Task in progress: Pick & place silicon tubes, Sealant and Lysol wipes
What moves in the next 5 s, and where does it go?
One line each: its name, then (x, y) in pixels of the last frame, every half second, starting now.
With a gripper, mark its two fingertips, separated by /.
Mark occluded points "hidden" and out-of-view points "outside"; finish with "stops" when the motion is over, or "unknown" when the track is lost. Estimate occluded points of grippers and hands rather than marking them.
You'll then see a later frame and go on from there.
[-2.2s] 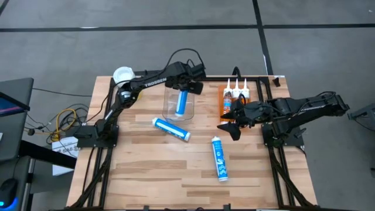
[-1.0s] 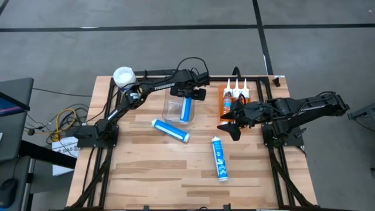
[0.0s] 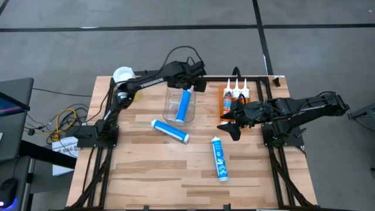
robot's left gripper: (185, 87)/(195, 88) (183, 85)/(193, 88) (172, 115)/(183, 119) (164, 126)/(175, 128) (164, 125)/(175, 129) (165, 117)/(174, 124) (151, 102)/(161, 108) (137, 106)/(148, 110) (138, 105)/(148, 111) (139, 105)/(149, 111) (141, 106)/(151, 112)
robot's right gripper: (217, 127)/(220, 118) (217, 127)/(221, 118) (218, 127)/(221, 118) (220, 130)/(223, 120) (223, 141)/(226, 131) (224, 155)/(231, 146) (223, 161)/(232, 156) (216, 162)/(225, 158) (215, 162)/(224, 160) (216, 166)/(226, 164) (220, 169)/(229, 166)

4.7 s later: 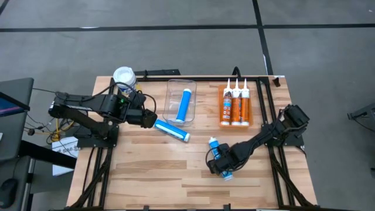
blue silicone tube: (220, 159) (222, 159) (219, 161) (210, 159) (200, 143) (195, 118) (197, 111) (195, 111) (193, 110) stops
robot's left gripper: (140, 105)/(150, 111) (141, 107)/(151, 113) (141, 108)/(151, 114) (141, 111)/(151, 117) (142, 111)/(152, 117) (168, 111)/(175, 119) (183, 108)/(187, 115) (191, 106)/(195, 114) (194, 99)/(198, 107) (196, 98)/(200, 104) (196, 97)/(200, 103)
robot's right gripper: (218, 169)/(229, 166) (221, 168)/(228, 166) (217, 170)/(224, 167) (208, 169)/(215, 165) (200, 154)/(206, 149) (194, 134)/(199, 129) (196, 124)/(199, 117) (193, 126)/(194, 119) (191, 126)/(192, 120) stops

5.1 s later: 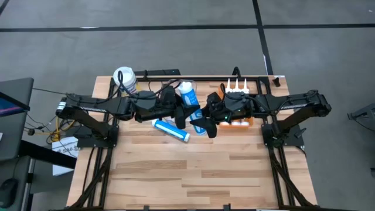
blue silicone tube: (193, 108) (192, 107) (187, 100) (183, 91) (178, 81) (176, 84) (175, 90) (175, 96) (176, 101) (176, 103) (176, 105)
robot's left gripper: (196, 97)/(200, 103) (194, 96)/(199, 102) (189, 90)/(195, 96) (183, 83)/(190, 87) (176, 73)/(183, 76) (177, 75)/(183, 78) (176, 84)/(182, 86) (174, 88)/(181, 90) (175, 93)/(182, 95) (176, 98)/(182, 100) (176, 99)/(184, 101)
robot's right gripper: (191, 124)/(193, 117) (192, 123)/(194, 116) (194, 120)/(198, 113) (197, 117)/(201, 110) (200, 117)/(204, 111) stops

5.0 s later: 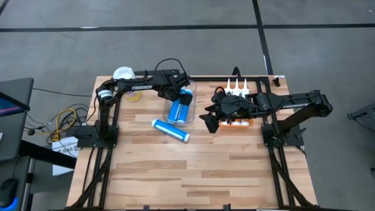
robot's left gripper: (176, 99)/(184, 101) (175, 98)/(185, 102) (178, 91)/(188, 95) (157, 87)/(168, 95) (136, 89)/(148, 97) (129, 92)/(141, 101) stops
robot's right gripper: (200, 117)/(205, 110) (200, 117)/(205, 110) (200, 118)/(205, 110) (192, 133)/(196, 123) (185, 147)/(188, 138) (173, 148)/(176, 140) (174, 142)/(178, 135) (177, 143)/(182, 136) (176, 146)/(180, 138) (174, 138)/(178, 130) (174, 142)/(177, 134)

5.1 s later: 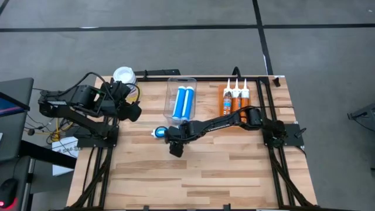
blue silicone tube: (172, 132) (172, 131) (173, 130) (173, 132) (174, 138) (176, 144) (175, 146) (174, 134) (176, 108) (182, 92) (185, 92)
robot's left gripper: (129, 93)/(140, 102) (129, 93)/(140, 102) (129, 93)/(140, 102) (130, 93)/(141, 102) (130, 93)/(141, 102) (131, 93)/(142, 103) (132, 95)/(142, 104) (132, 95)/(142, 104) (138, 93)/(147, 104) (143, 90)/(152, 101) (145, 93)/(154, 103)
robot's right gripper: (176, 143)/(179, 135) (169, 142)/(172, 133) (170, 136)/(173, 128) (172, 136)/(174, 128) (175, 146)/(177, 138) (179, 149)/(180, 141) (179, 153)/(181, 146) (173, 144)/(177, 137) (174, 112)/(180, 108) (178, 93)/(185, 92) (177, 94)/(184, 94)

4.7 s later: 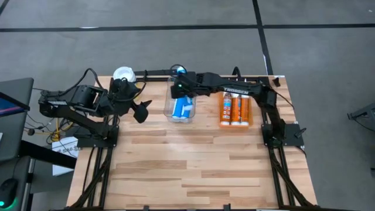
blue silicone tube: (185, 88) (185, 94) (184, 96) (183, 98) (181, 99) (178, 100) stops
robot's left gripper: (143, 90)/(152, 101) (146, 94)/(155, 105) (147, 95)/(156, 106) (147, 95)/(156, 106) (147, 95)/(156, 106) (147, 94)/(155, 107) (147, 94)/(155, 106) (135, 90)/(142, 102) (134, 101)/(139, 112) (139, 107)/(141, 117) (143, 110)/(145, 120)
robot's right gripper: (180, 91)/(187, 91) (177, 95)/(184, 95) (180, 97)/(188, 96) (179, 98)/(188, 97) (181, 93)/(189, 91) (201, 96)/(207, 87) (227, 96)/(231, 87) (242, 107)/(245, 100) (255, 112)/(257, 107) (264, 112)/(263, 107) (254, 123)/(253, 117)

